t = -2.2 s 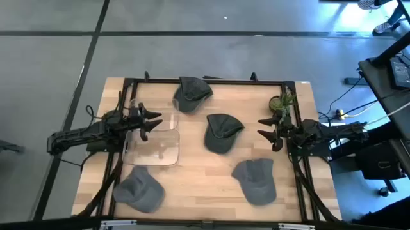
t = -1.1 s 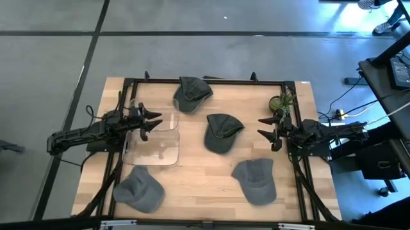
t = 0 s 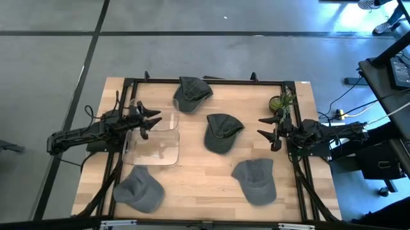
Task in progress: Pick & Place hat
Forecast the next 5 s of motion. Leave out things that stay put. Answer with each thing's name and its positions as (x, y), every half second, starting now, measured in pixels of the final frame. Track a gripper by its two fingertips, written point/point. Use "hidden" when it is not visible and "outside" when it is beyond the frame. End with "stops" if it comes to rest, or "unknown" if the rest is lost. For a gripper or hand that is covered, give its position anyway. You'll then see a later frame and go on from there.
dark green cap: (192, 95) (192, 95) (192, 95) (192, 95) (192, 95) (192, 95) (192, 92) (193, 89) (186, 95) (180, 102) (176, 105)
robot's left gripper: (161, 112)/(162, 118) (157, 103)/(160, 111) (164, 97)/(168, 104) (179, 86)/(184, 93) (203, 86)/(206, 94) (205, 92)/(208, 99) (202, 93)/(204, 97) (206, 92)/(206, 92) (198, 83)/(198, 83) (170, 100)/(170, 100) (164, 105)/(164, 105)

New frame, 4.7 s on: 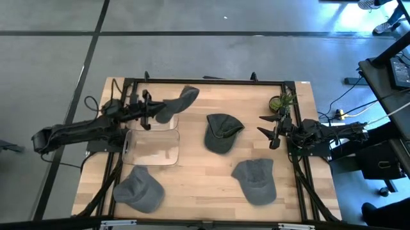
robot's left gripper: (166, 104)/(166, 104) (165, 106)/(165, 106) (167, 106)/(167, 106) (170, 110)/(170, 111) (170, 110)/(170, 112) (170, 112)/(171, 116) (170, 119)/(171, 125) (169, 120)/(170, 126) (169, 112)/(171, 118) (157, 111)/(160, 118) (150, 124)/(155, 130)

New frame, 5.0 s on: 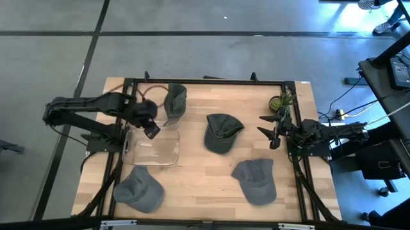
gray cap: (139, 190) (139, 190) (139, 190) (139, 190) (139, 190) (140, 190) (143, 190) (148, 188) (154, 187) (160, 185) (174, 169)
robot's left gripper: (150, 124)/(155, 130) (138, 152)/(144, 157) (123, 170)/(130, 175) (124, 180)/(133, 187) (132, 183)/(138, 193) (125, 190)/(130, 201) (127, 190)/(130, 199) (133, 197)/(133, 197) (129, 201)/(129, 201) (143, 193)/(143, 193) (157, 182)/(157, 182)

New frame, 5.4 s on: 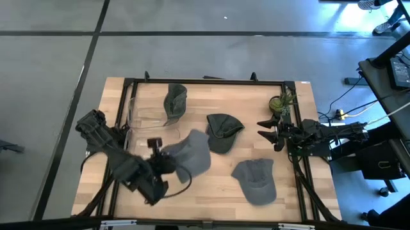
gray cap: (186, 155) (192, 111) (182, 77) (198, 81) (220, 94) (229, 99) (232, 101) (234, 103) (235, 106) (232, 118) (229, 130)
robot's left gripper: (172, 156)/(172, 156) (177, 105)/(177, 105) (164, 69)/(164, 69) (189, 85)/(189, 85) (216, 94)/(216, 94) (219, 90)/(219, 90) (221, 93)/(221, 93) (224, 96)/(224, 96) (223, 95)/(223, 96) (220, 114)/(220, 120) (226, 106)/(225, 113)
robot's right gripper: (257, 132)/(257, 124) (257, 132)/(257, 124) (259, 121)/(261, 114) (254, 121)/(257, 113) (250, 119)/(251, 111) (247, 120)/(248, 113) (248, 114)/(251, 108) (244, 118)/(245, 111) (244, 115)/(244, 115) (242, 128)/(242, 128) (243, 144)/(243, 144)

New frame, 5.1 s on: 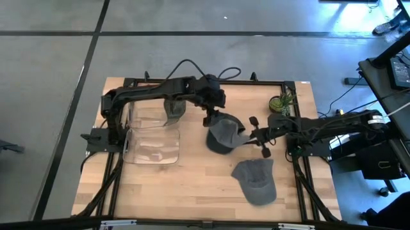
gray cap: (228, 132) (224, 130) (221, 128) (221, 128) (220, 128) (220, 128) (199, 114) (178, 122) (168, 139) (163, 145) (162, 142)
robot's left gripper: (225, 109)/(224, 116) (221, 112)/(220, 118) (218, 114)/(218, 120) (219, 115)/(218, 121) (221, 124)/(221, 125) (218, 120)/(218, 120) (206, 106)/(206, 106) (182, 113)/(182, 113) (175, 133)/(175, 133) (167, 128)/(167, 128) (168, 131)/(168, 131)
robot's right gripper: (241, 143)/(241, 143) (234, 140)/(234, 140) (233, 137)/(233, 137) (231, 136)/(231, 135) (230, 134)/(230, 134) (230, 132)/(230, 130) (237, 119)/(239, 111) (240, 117)/(243, 110) (240, 121)/(243, 113) stops

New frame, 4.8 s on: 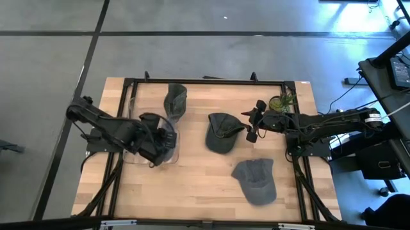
robot's left gripper: (165, 132)/(165, 132) (180, 132)/(180, 132) (184, 138)/(185, 138) (187, 139)/(192, 141) (183, 131)/(190, 135) (187, 110)/(193, 116) (154, 128)/(162, 132) (148, 134)/(154, 140) (141, 149)/(142, 156) (131, 157)/(133, 164) (130, 142)/(132, 149)
robot's right gripper: (238, 122)/(241, 114) (238, 122)/(241, 114) (238, 122)/(241, 114) (238, 122)/(241, 114) (239, 122)/(241, 114) (237, 127)/(240, 119) (238, 126)/(240, 118) (237, 127)/(239, 119) (235, 126)/(237, 119) (230, 127)/(233, 120) (229, 127)/(231, 120)

